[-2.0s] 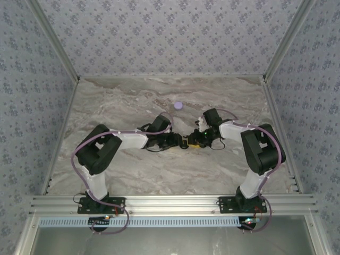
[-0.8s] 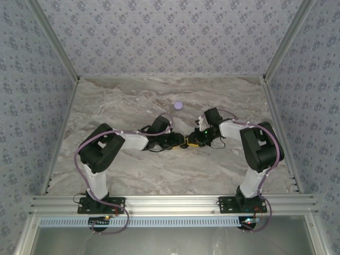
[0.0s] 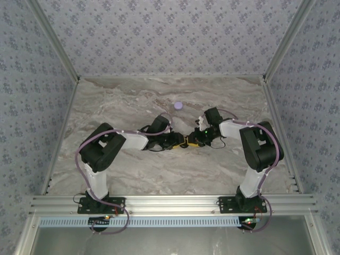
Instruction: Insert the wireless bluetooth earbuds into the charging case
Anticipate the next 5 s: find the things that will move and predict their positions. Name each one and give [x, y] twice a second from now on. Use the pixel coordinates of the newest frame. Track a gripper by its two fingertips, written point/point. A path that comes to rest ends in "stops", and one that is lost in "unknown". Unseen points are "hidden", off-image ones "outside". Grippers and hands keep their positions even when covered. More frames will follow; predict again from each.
black charging case: [184, 144] [184, 144] [184, 144] [183, 144] [177, 127] [174, 119] [173, 116] [173, 114] [172, 114] [172, 111] [173, 111]
robot's left gripper: [181, 144]/[185, 142] [181, 144]/[185, 142] [183, 144]/[186, 142] [183, 144]/[185, 143] [178, 127]/[180, 126] [171, 116]/[172, 117] [174, 112]/[174, 113] stops
robot's right gripper: [187, 143]/[189, 144] [188, 143]/[189, 144] [189, 144]/[190, 145] [190, 141]/[195, 143] [196, 126]/[203, 128] [190, 113]/[195, 113] [179, 115]/[182, 113] [176, 117]/[178, 115] [176, 117]/[176, 116] [177, 113]/[177, 112] [177, 112]/[178, 111]

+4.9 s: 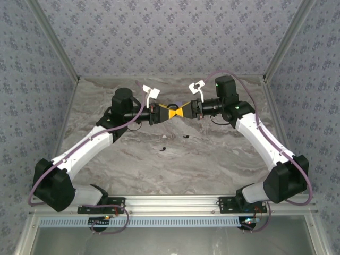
black charging case: [173, 110] [173, 114] [172, 115] [172, 115] [172, 113] [172, 112] [172, 113] [172, 118] [173, 123] [174, 125] [175, 125]
robot's left gripper: [174, 112]/[174, 113] [173, 116]/[174, 116] [174, 119]/[175, 120] [173, 116]/[175, 119] [173, 116]/[175, 118] [175, 115]/[176, 117] [175, 116]/[176, 117] [174, 120]/[175, 122] [173, 123]/[175, 126] [176, 125]/[177, 129] [177, 127]/[178, 130]
robot's right gripper: [177, 112]/[178, 111] [178, 113]/[180, 111] [174, 116]/[176, 114] [174, 113]/[175, 112] [175, 112]/[176, 111] [175, 110]/[176, 110] [175, 111]/[176, 110] [180, 116]/[185, 113] [179, 127]/[185, 122] [177, 127]/[183, 122] [180, 121]/[188, 116]

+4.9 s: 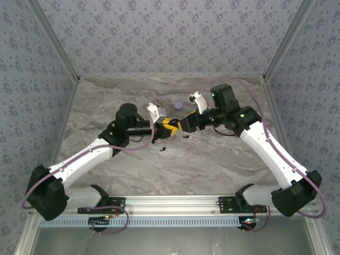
black charging case: [175, 124] [177, 125] [175, 130] [174, 130] [172, 131] stops
robot's left gripper: [176, 126]/[177, 128] [177, 128]/[178, 131] [176, 133]/[176, 136] [174, 133]/[175, 136] [172, 133]/[173, 136] stops
robot's right gripper: [179, 124]/[186, 119] [184, 117]/[192, 113] [194, 116]/[204, 115] [186, 129]/[191, 129] [183, 135]/[186, 135] [185, 140]/[188, 140] [189, 140]/[190, 139] [189, 133]/[190, 133] [185, 131]/[187, 131] [182, 130]/[190, 129] [180, 134]/[188, 134]

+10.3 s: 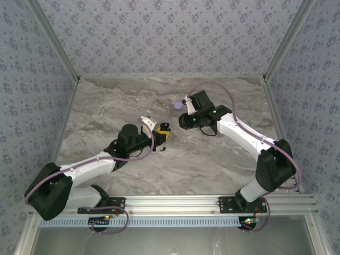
black charging case: [165, 128] [166, 129] [168, 125] [168, 122] stops
robot's left gripper: [166, 130]/[168, 132] [167, 131]/[169, 132] [169, 127]/[171, 129] [170, 123]/[172, 125] [171, 125]/[173, 127] [172, 124]/[173, 126] [172, 124]/[174, 125] stops
robot's right gripper: [181, 123]/[184, 122] [179, 117]/[181, 117] [173, 117]/[176, 116] [170, 116]/[172, 116] [169, 116]/[172, 116] [169, 116]/[172, 116] [169, 117]/[171, 116] [169, 117]/[171, 116] [170, 117]/[173, 116] [169, 120]/[174, 118] [172, 121]/[179, 119]

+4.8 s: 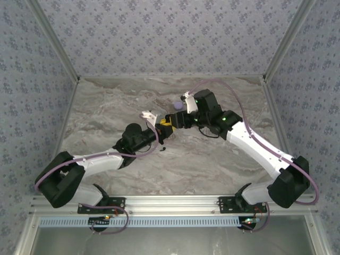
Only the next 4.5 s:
black charging case: [169, 120] [171, 122] [172, 122] [172, 122] [172, 123] [169, 123] [158, 125] [155, 126] stops
black earbud: hidden hidden hidden hidden hidden [171, 124] [161, 126] [158, 127] stops
robot's left gripper: [172, 122]/[174, 123] [173, 123]/[176, 125] [174, 124]/[176, 125] [175, 125]/[177, 127] [174, 125]/[176, 126] [169, 125]/[172, 127] [158, 127]/[160, 130] [155, 129]/[157, 131] stops
robot's right gripper: [171, 120]/[178, 118] [172, 120]/[178, 119] [172, 120]/[178, 119] [172, 120]/[180, 118] [172, 120]/[181, 118] [186, 115]/[197, 114] [181, 142]/[189, 140] [168, 151]/[171, 150] [165, 148]/[167, 147] [162, 146]/[165, 145]

